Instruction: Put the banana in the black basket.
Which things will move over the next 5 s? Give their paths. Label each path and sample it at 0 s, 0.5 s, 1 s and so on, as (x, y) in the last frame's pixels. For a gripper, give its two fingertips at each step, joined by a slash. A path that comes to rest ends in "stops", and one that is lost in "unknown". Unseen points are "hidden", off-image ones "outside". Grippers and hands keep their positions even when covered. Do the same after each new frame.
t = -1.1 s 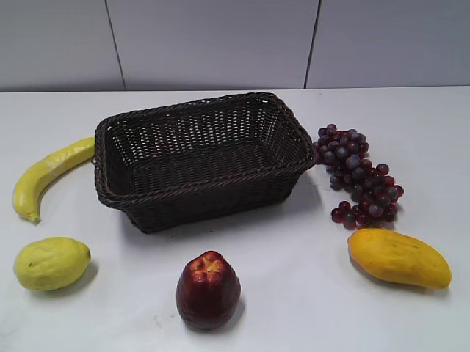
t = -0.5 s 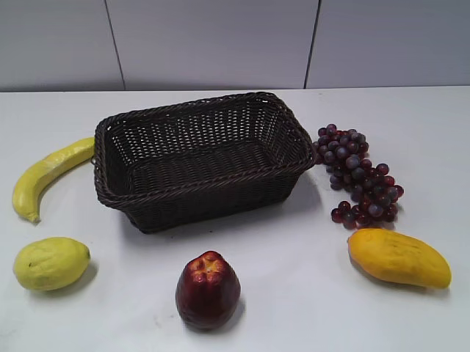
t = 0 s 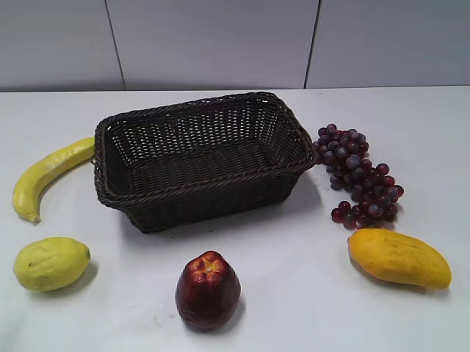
yellow banana: (47, 172) (47, 172) (47, 172) (47, 172) (47, 172) (90, 149) (137, 124) (184, 98) (190, 115) (190, 137) (190, 149)
robot's left gripper: outside outside outside/(20, 174) (4, 173)/(44, 182) (18, 182)/(45, 188) (14, 173)/(33, 177) (4, 39)/(26, 45) (154, 82)/(167, 100) (172, 135)/(181, 153) (157, 95)/(183, 129) outside/(18, 84)

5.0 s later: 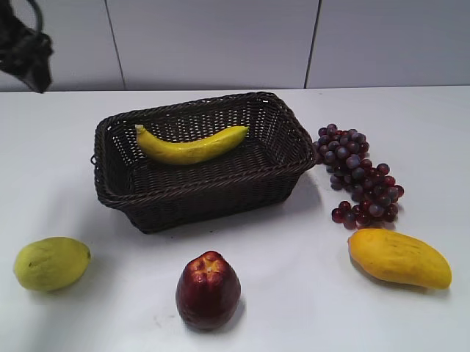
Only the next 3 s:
robot's left gripper: outside/(35, 83) outside outside stops

